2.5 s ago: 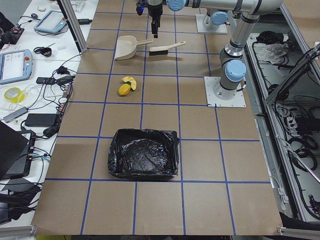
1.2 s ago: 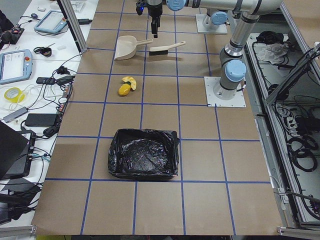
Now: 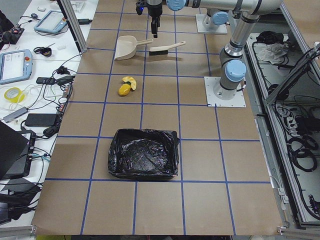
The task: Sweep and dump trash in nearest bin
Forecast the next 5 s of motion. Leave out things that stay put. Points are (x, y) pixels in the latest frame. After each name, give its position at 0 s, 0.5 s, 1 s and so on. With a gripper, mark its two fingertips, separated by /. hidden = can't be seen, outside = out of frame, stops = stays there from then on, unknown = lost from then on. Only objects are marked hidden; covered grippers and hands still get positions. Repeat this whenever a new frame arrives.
robot's left gripper: (156, 38)/(158, 28) (156, 38)/(158, 28) (156, 38)/(158, 28) (154, 39)/(156, 29) (144, 41)/(146, 31) (134, 40)/(136, 30) (135, 41)/(136, 31) (143, 45)/(143, 36) (146, 46)/(146, 39) (146, 44)/(146, 41) (143, 43)/(145, 40)
robot's right gripper: outside (165, 5)/outside (170, 21)/(168, 13) (172, 33)/(170, 25) (175, 41)/(172, 33) (177, 46)/(174, 38) (178, 48)/(174, 40) (178, 49)/(175, 42) stops

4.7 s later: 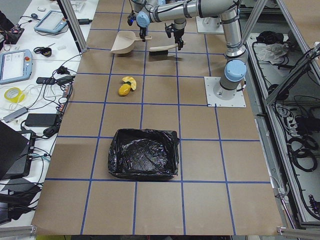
beige dustpan: (126, 41) (129, 44) (132, 46) (136, 61) (138, 76) (137, 93) (136, 109) (132, 111) (128, 110) (125, 108) (125, 107)
beige hand brush with black bristles: (163, 49) (163, 50) (162, 50) (160, 46) (154, 44) (142, 46) (131, 48) (129, 59) (128, 64) (129, 65) (132, 67)
robot's left gripper: (145, 42)/(145, 40) (143, 45)/(145, 42) (146, 51)/(149, 47) (150, 69)/(154, 65) (144, 94)/(150, 93) (132, 115)/(137, 115) (126, 124)/(132, 124) (122, 128)/(128, 128) (121, 124)/(126, 124) (121, 122)/(126, 122) (121, 121)/(126, 121)
robot's right gripper: (179, 50)/(176, 44) (178, 49)/(176, 46) (177, 49)/(176, 46) (174, 45)/(173, 43) (167, 38)/(167, 36) (154, 37)/(154, 35) (146, 45)/(145, 43) (143, 56)/(142, 54) (143, 63)/(142, 60) (143, 63)/(144, 61) (146, 68)/(148, 65)

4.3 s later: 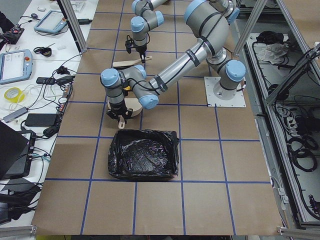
beige hand brush with black bristles: (128, 64) (131, 66) (134, 69) hidden hidden hidden (135, 86) (138, 89) (142, 91) (144, 90) (143, 85)
orange oval bread roll: (124, 90) (124, 90) (124, 90) (124, 90) (124, 90) (124, 93) (124, 97) hidden hidden hidden hidden
pale curved croissant: (130, 82) (130, 82) (130, 82) (130, 83) (130, 84) (130, 88) (130, 94) (131, 97) (132, 99) stops
yellow sponge piece: (128, 87) (128, 87) (128, 87) (128, 87) (128, 88) (128, 92) (128, 98) (131, 101) (134, 103) stops
robot's right gripper: (143, 63)/(143, 60) (145, 65)/(146, 63) (148, 70)/(149, 68) (149, 76)/(151, 73) (150, 80)/(151, 78) (148, 86)/(149, 83) (150, 89)/(150, 87) (154, 94)/(155, 91) (159, 96)/(159, 93) (161, 91)/(162, 89) (161, 87)/(162, 84)

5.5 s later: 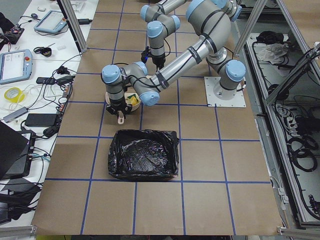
beige dustpan: (123, 103) (130, 104) (137, 113) (144, 135) (152, 157) (148, 159) (142, 158) (130, 140) (116, 121) (105, 102) (104, 87)
beige hand brush with black bristles: (143, 80) (137, 54) (135, 36) (141, 33) (146, 30) (149, 32) (151, 36) (154, 41) (158, 43) (161, 44) hidden
orange oval bread roll: hidden hidden hidden hidden (138, 154) (135, 150) (131, 146) stops
pale curved croissant: (133, 99) (140, 101) (148, 108) (156, 126) (164, 144) (162, 145) (158, 142) stops
yellow sponge piece: (134, 102) (140, 104) (147, 113) (155, 134) (162, 155) (159, 162) (155, 167) stops
robot's left gripper: (120, 117)/(125, 117) (131, 120)/(136, 119) (142, 138)/(149, 137) (149, 164)/(156, 163) (156, 179)/(164, 176) (145, 172)/(153, 169) (140, 165)/(149, 163) (128, 151)/(137, 151) (121, 131)/(129, 130) (120, 111)/(127, 109) (123, 92)/(128, 90)
robot's right gripper: (153, 62)/(153, 60) (147, 43)/(148, 40) (153, 37)/(153, 34) (158, 32)/(159, 30) (162, 31)/(162, 29) (164, 33)/(164, 31) (166, 37)/(166, 35) (168, 41)/(169, 39) (172, 44)/(172, 42) (173, 45)/(173, 42) (174, 45)/(174, 43)

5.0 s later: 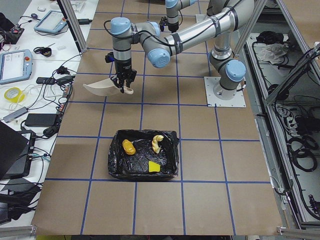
beige dustpan: (105, 88) (104, 77) (104, 65) (105, 57) (108, 50) (114, 49) (120, 47) (123, 47) (125, 46) stops
robot's left gripper: (123, 93)/(128, 91) (123, 79)/(127, 76) (125, 68)/(127, 64) (127, 59)/(128, 56) (128, 51)/(129, 47) (134, 48)/(134, 45) (138, 47)/(139, 44) (141, 46)/(142, 43) (143, 44)/(144, 41) stops
robot's right gripper: (174, 45)/(174, 43) (175, 46)/(175, 43) (176, 46)/(176, 44) (176, 47)/(176, 43) (175, 47)/(175, 42) (171, 41)/(171, 35) (166, 33)/(166, 26) (162, 21)/(163, 15) (157, 10)/(158, 4) outside outside

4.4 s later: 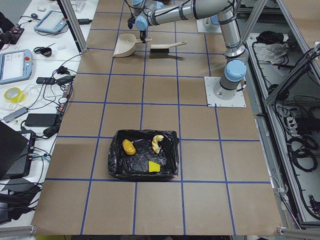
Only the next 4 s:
robot's left gripper: (144, 44)/(145, 41) (145, 43)/(145, 40) (144, 44)/(145, 41) (144, 45)/(145, 39) (143, 43)/(144, 35) (148, 36)/(148, 27) (162, 31)/(162, 21) (156, 33)/(156, 23) (153, 35)/(154, 24)

